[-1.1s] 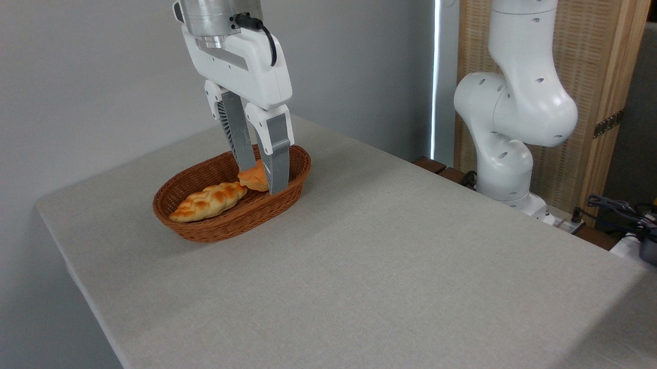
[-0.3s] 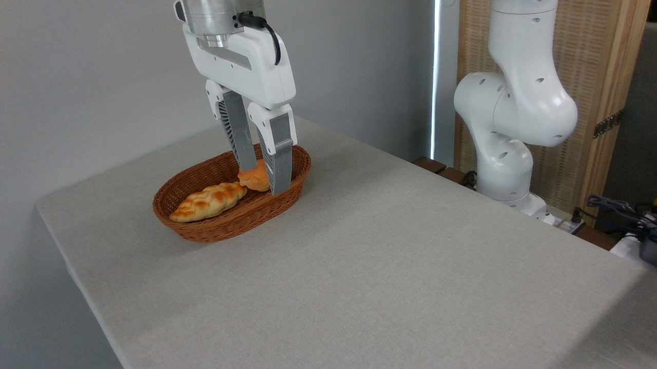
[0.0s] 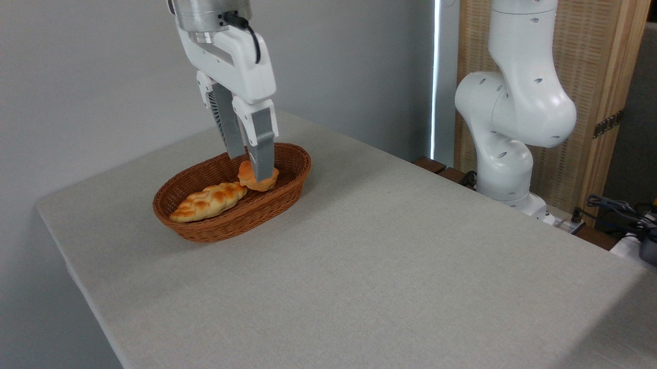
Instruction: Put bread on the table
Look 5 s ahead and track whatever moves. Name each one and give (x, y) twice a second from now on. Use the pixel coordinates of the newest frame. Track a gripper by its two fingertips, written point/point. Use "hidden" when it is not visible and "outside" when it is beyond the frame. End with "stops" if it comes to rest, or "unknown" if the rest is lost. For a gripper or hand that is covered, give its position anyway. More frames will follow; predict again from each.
robot gripper: (236, 157)/(264, 179) (216, 148)/(238, 167) (233, 141)/(250, 161) (240, 149)/(256, 168) (248, 156)/(261, 175) (253, 163)/(265, 181) (253, 166)/(264, 183) (253, 168)/(262, 181) (254, 169)/(261, 180) (254, 170)/(260, 180) (249, 163)/(256, 172)

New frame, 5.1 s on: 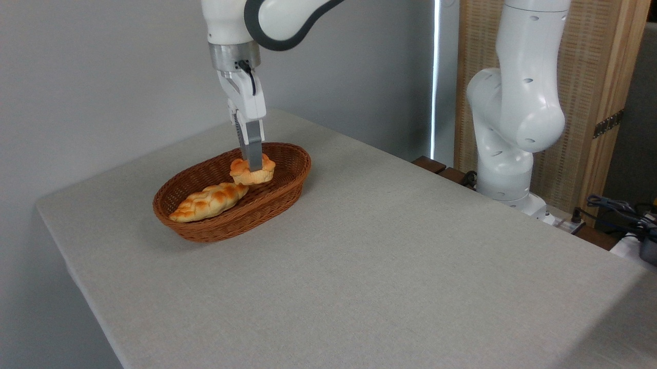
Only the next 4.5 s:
round orange bread roll: (253, 169) (246, 161) (250, 162) (262, 191) (262, 243) (260, 276) (264, 285) stops
robot gripper: (248, 161)/(256, 170) (242, 153)/(250, 162) (245, 151)/(254, 162) (255, 178)/(266, 190) (256, 233)/(266, 244) (249, 254)/(260, 267) (237, 220)/(261, 238) (228, 185)/(263, 207) (232, 181)/(266, 203) (236, 177)/(270, 199)

